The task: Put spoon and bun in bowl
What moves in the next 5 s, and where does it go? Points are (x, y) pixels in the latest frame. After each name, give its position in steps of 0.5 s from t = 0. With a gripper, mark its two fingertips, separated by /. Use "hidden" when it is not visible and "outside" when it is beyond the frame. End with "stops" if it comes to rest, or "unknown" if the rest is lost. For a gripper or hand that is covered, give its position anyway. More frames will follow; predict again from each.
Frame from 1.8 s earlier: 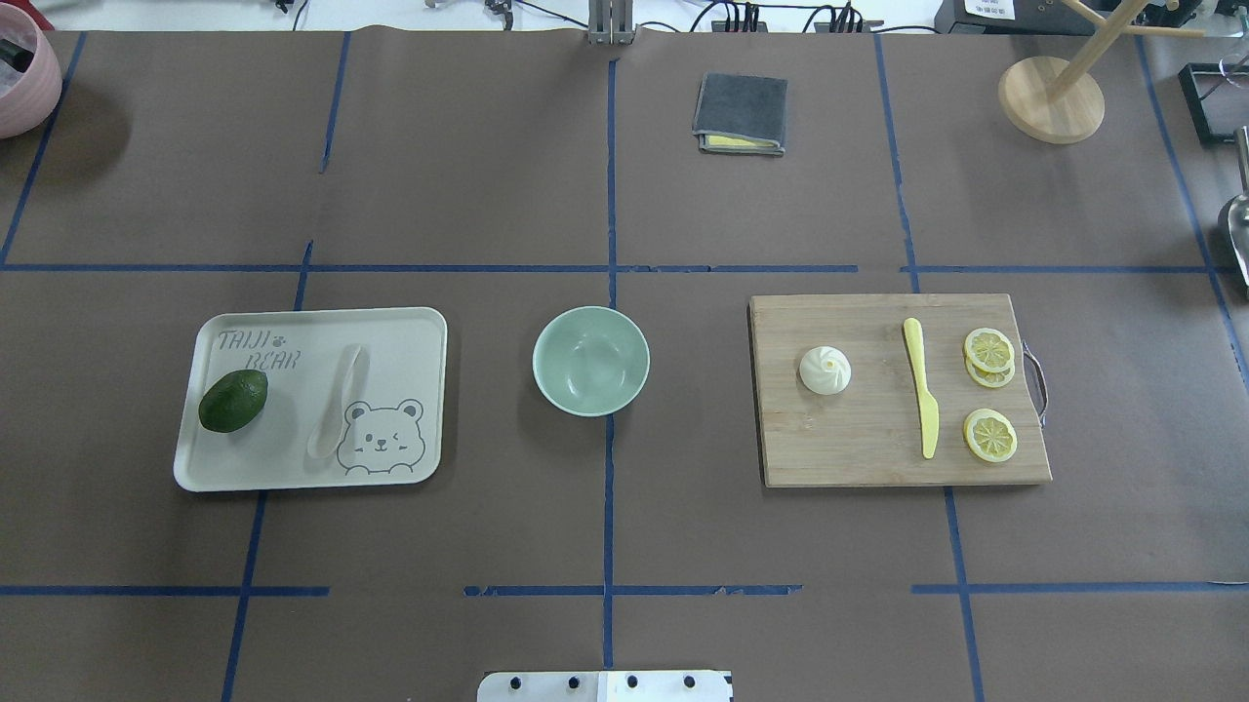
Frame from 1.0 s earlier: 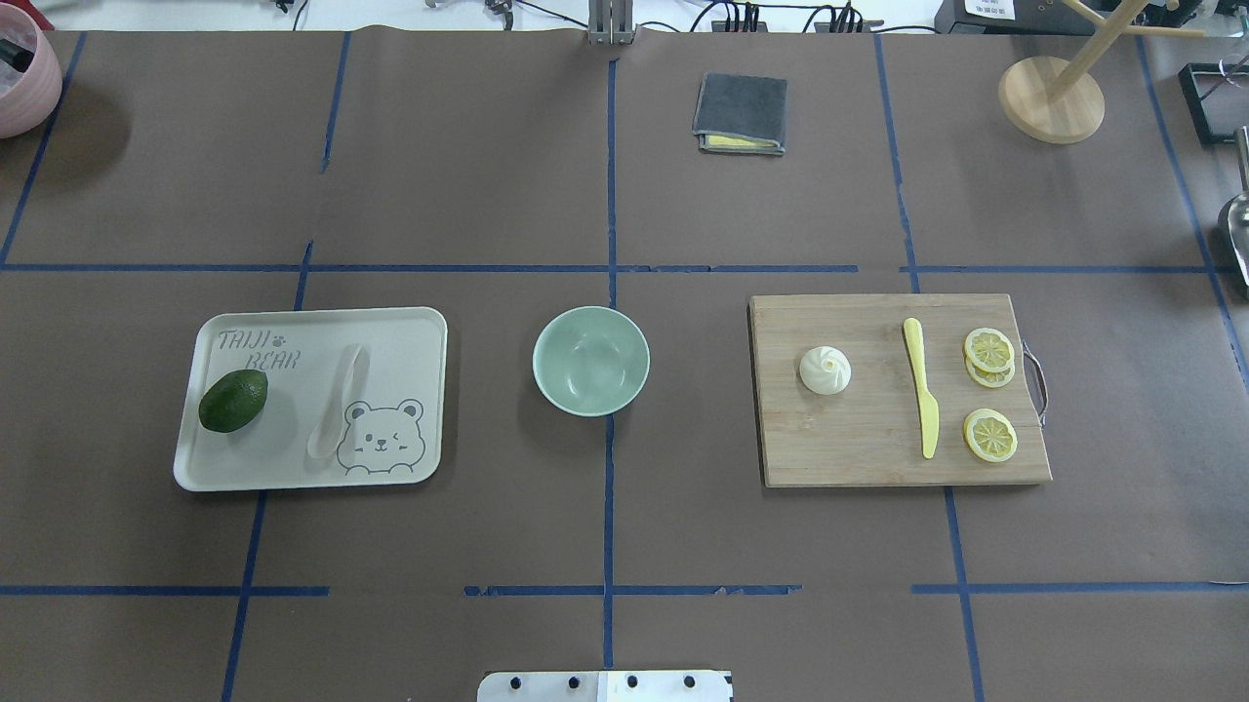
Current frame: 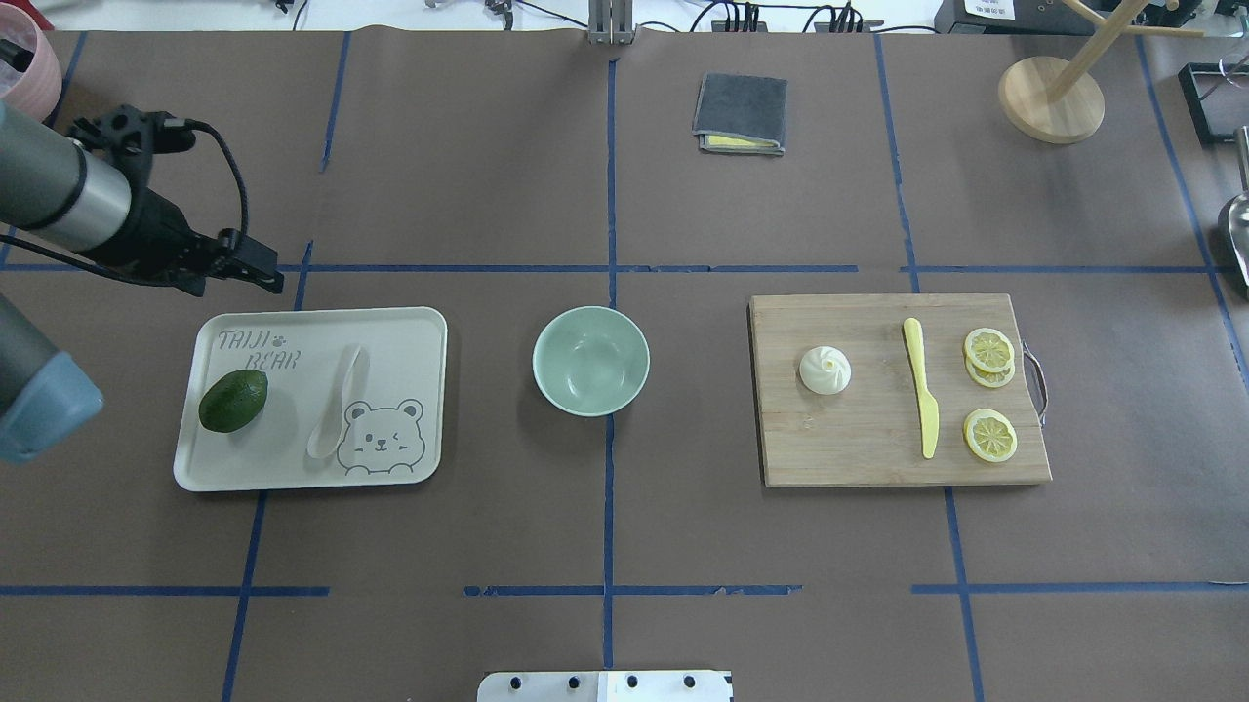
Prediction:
white ceramic spoon: (336, 404) (336, 404) (336, 404) (336, 404) (336, 404) (336, 404) (339, 405) (340, 406) (360, 381) (384, 351) (403, 334)
robot's left gripper: (206, 287)/(279, 286) (296, 349)/(366, 344) (312, 369)/(378, 366) (316, 372)/(375, 369) (323, 374)/(373, 372) (328, 377)/(371, 376) (345, 378)/(359, 377) (346, 377)/(351, 377) (375, 343)/(380, 343) (396, 298)/(402, 297) (410, 289)/(415, 289)
robot's right gripper: outside (1191, 186)/outside (1115, 192)/(1185, 200) (1046, 204)/(1117, 214) (986, 224)/(1057, 232) (940, 241)/(1011, 249) (902, 255)/(974, 261) (856, 266)/(929, 272) (781, 302)/(853, 307) (772, 331)/(843, 334) (785, 344)/(856, 348)

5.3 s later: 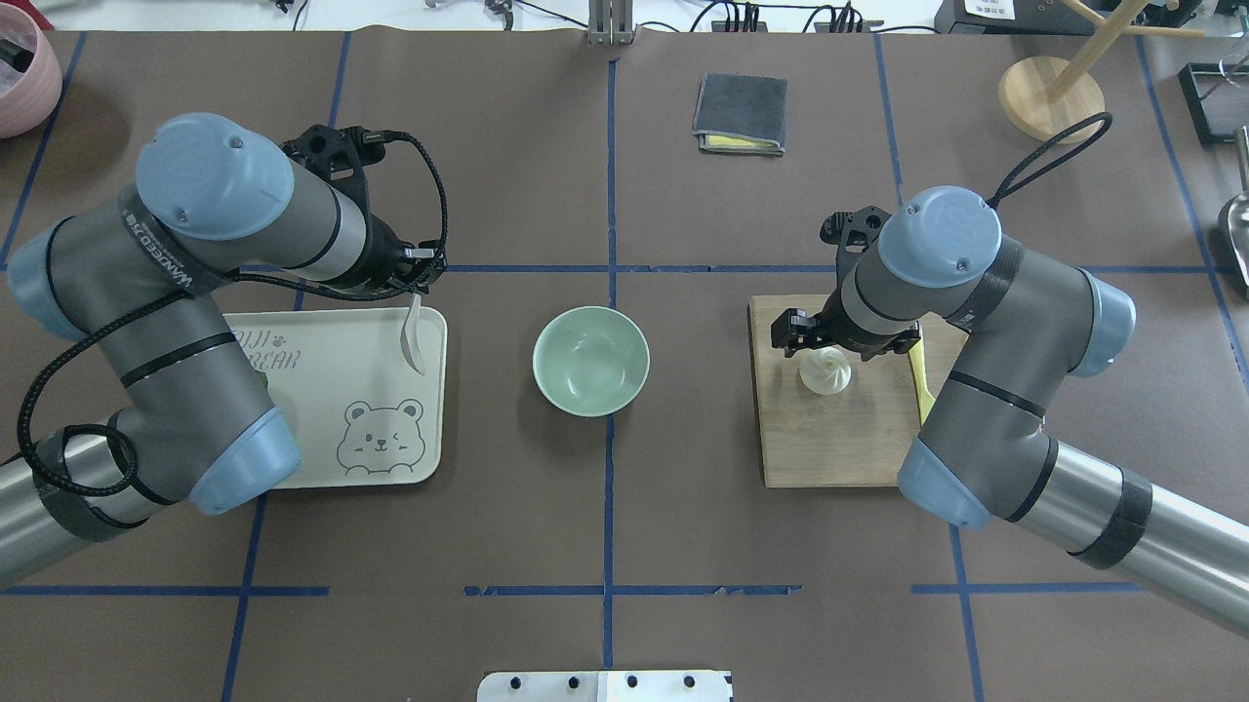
white ceramic spoon: (410, 330) (444, 314) (515, 291) (563, 304) (578, 330) (583, 353) (582, 347) (582, 347) (582, 348) (583, 350) (590, 356)
white steamed bun: (825, 371) (823, 370) (823, 367) (833, 342) (833, 336) (826, 333) (762, 326) (659, 333) (598, 353) (574, 371) (574, 372)
robot's left gripper: (420, 285)/(425, 284) (443, 273)/(449, 271) (512, 247)/(516, 245) (557, 272)/(561, 270) (572, 300)/(576, 298) (550, 307)/(582, 291) (467, 270)/(535, 242) (319, 204)/(399, 196) (180, 161)/(267, 168) (120, 140)/(209, 155) (61, 131)/(153, 152)
robot's right gripper: (793, 350)/(862, 354) (809, 359)/(835, 360) (817, 349)/(829, 350) (831, 323)/(839, 324) (827, 318)/(835, 318) (823, 315)/(831, 316) (761, 305)/(769, 306) (654, 313)/(662, 313) (590, 330)/(598, 330) (571, 337)/(587, 336) (544, 334)/(614, 332)

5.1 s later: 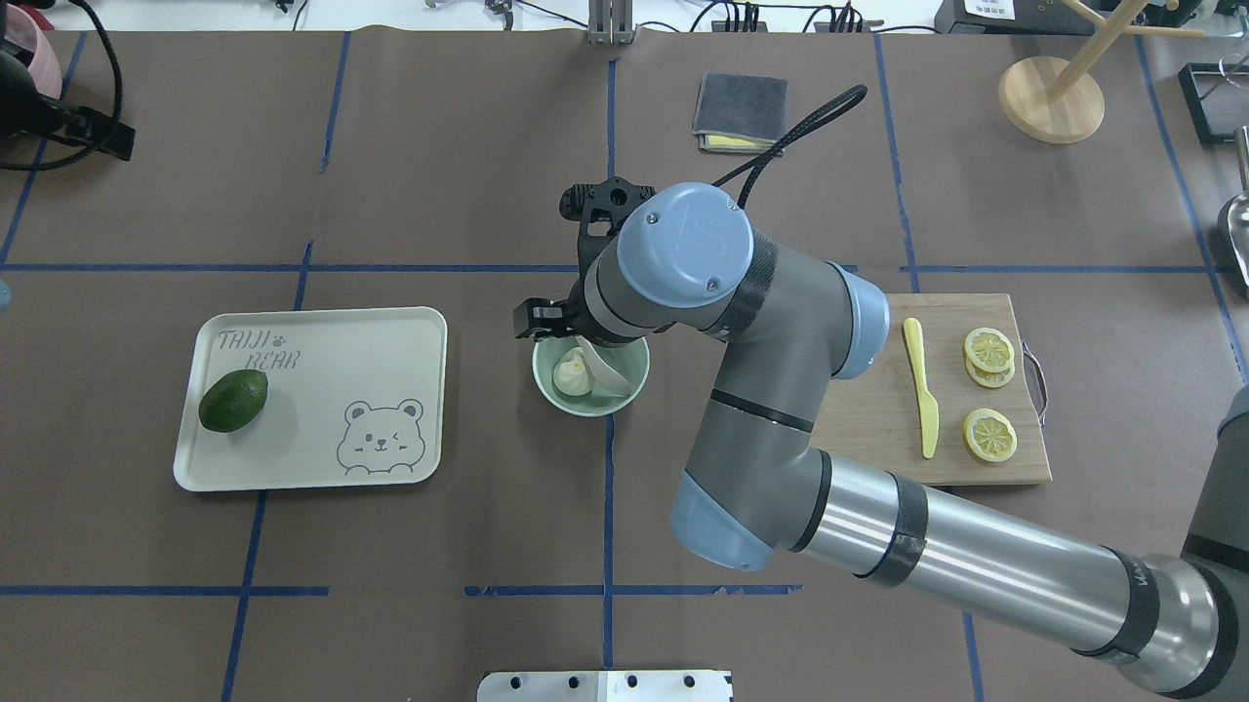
robot's left gripper: (29, 125)/(123, 150) outside outside outside outside outside outside outside outside outside outside
robot's right gripper: (544, 331)/(619, 328) (657, 300)/(736, 298) (809, 256)/(888, 245) (1024, 218)/(1100, 198) (1225, 251)/outside outside outside outside stops

